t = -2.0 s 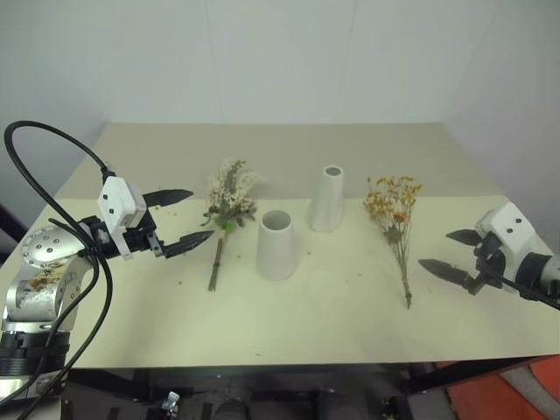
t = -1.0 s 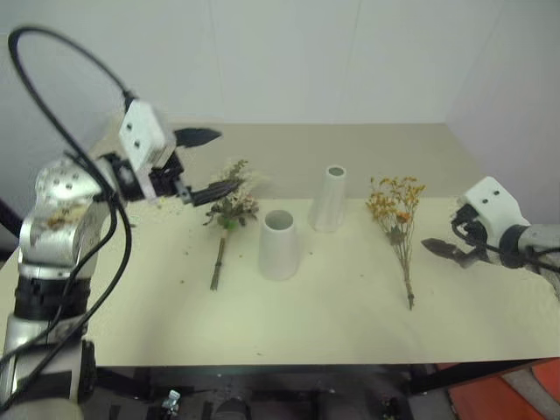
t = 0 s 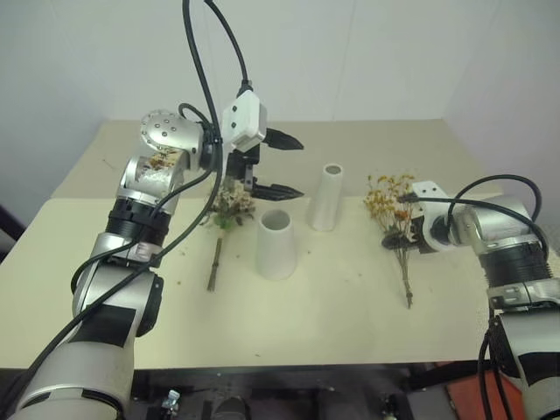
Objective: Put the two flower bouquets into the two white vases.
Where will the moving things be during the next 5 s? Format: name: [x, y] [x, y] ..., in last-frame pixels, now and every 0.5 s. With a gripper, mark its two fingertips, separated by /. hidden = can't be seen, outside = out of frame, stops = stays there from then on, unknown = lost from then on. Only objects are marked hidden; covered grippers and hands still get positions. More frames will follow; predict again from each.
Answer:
yellow flower bouquet: [395, 224] [400, 184] [409, 89] [414, 36] [391, 32] [368, 40] [355, 56] [342, 62] stops
pink and white flower bouquet: [227, 212] [226, 212] [221, 212] [219, 212] [215, 212] stops
wide-mouthed white vase: [277, 245] [275, 245] [270, 244] [269, 244] [265, 245] stops
left gripper: [304, 148]/[304, 194] [293, 155]/[294, 200] [281, 148]/[285, 194] [247, 151]/[258, 194] [223, 157]/[240, 197] [219, 159]/[237, 199] stops
right gripper: [401, 232]/[382, 243] [399, 205]/[392, 211] [406, 123]/[401, 127] [400, 60]/[393, 59] [373, 55]/[366, 54] [351, 66]/[344, 66] [336, 91]/[330, 91] [326, 100]/[319, 101] [323, 101]/[317, 102] [326, 100]/[320, 101] [328, 99]/[322, 100]

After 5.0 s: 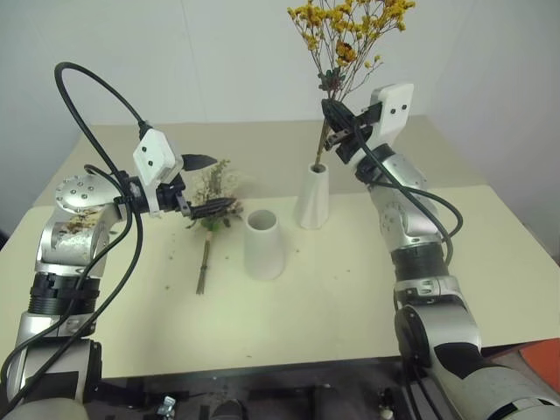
yellow flower bouquet: [342, 61] [342, 66] [330, 91] [328, 133] [329, 133] [333, 134] [339, 136] stops
pink and white flower bouquet: [214, 212] [214, 212] [214, 212] [214, 212] [214, 212] [219, 212] [225, 212] [227, 212] [215, 187] [185, 124] [155, 61]
wide-mouthed white vase: [264, 245] [264, 245] [264, 245] [264, 245] [264, 245] [268, 245] [274, 245] stops
left gripper: [218, 160]/[237, 199] [218, 165]/[237, 204] [218, 165]/[237, 204] [218, 165]/[237, 204] [205, 148]/[231, 185] [178, 204]/[188, 198] [199, 212]/[214, 216] [215, 213]/[229, 223] [217, 196]/[228, 208] [201, 141]/[209, 147] [184, 85]/[190, 86]
right gripper: [328, 99]/[322, 100] [330, 105]/[324, 106] [318, 132]/[311, 134] [334, 131]/[304, 144] [354, 137]/[324, 158] [383, 195]/[365, 231] [358, 165]/[345, 212] [354, 163]/[341, 210] [355, 163]/[340, 209] [359, 165]/[343, 211] [363, 167]/[347, 213]

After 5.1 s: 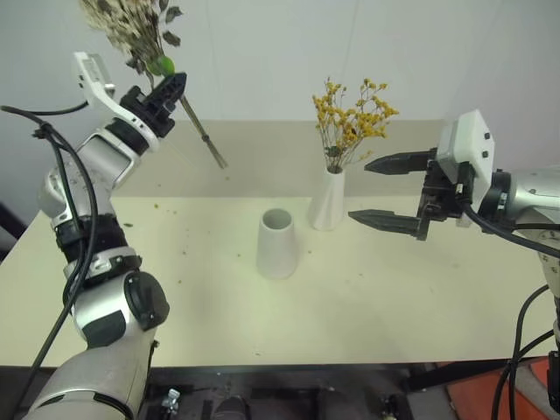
pink and white flower bouquet: [149, 48] [175, 46] [200, 57] [224, 73] [246, 90] [257, 110] [254, 125] [251, 139] [212, 163] [240, 156] [311, 159]
wide-mouthed white vase: [277, 245] [277, 245] [277, 245] [277, 245] [277, 245] [276, 245] [275, 245] [274, 246] [262, 247] [266, 243] [278, 247]
left gripper: [181, 73]/[186, 74] [212, 83]/[217, 85] [241, 107]/[246, 110] [261, 133]/[265, 136] [277, 149]/[281, 153] [281, 172]/[284, 179] [271, 182]/[275, 200] [262, 192]/[266, 220] [236, 199]/[243, 228] [260, 190]/[268, 200] [259, 179]/[268, 208]
right gripper: [364, 167]/[347, 213] [364, 178]/[349, 224] [365, 189]/[349, 234] [365, 191]/[348, 234] [367, 194]/[348, 236] [367, 196]/[349, 238] [367, 194]/[348, 235] [366, 193]/[347, 233] [369, 195]/[348, 233] [377, 198]/[355, 232] [388, 206]/[364, 238]

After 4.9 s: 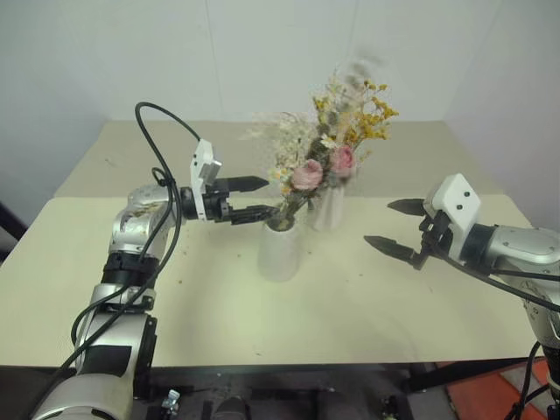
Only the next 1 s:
left gripper: [270, 182]/[278, 210] [219, 167]/[228, 201] [165, 201]/[175, 240]
right gripper: [387, 206]/[363, 237] [392, 207]/[367, 240] [430, 216]/[409, 251]

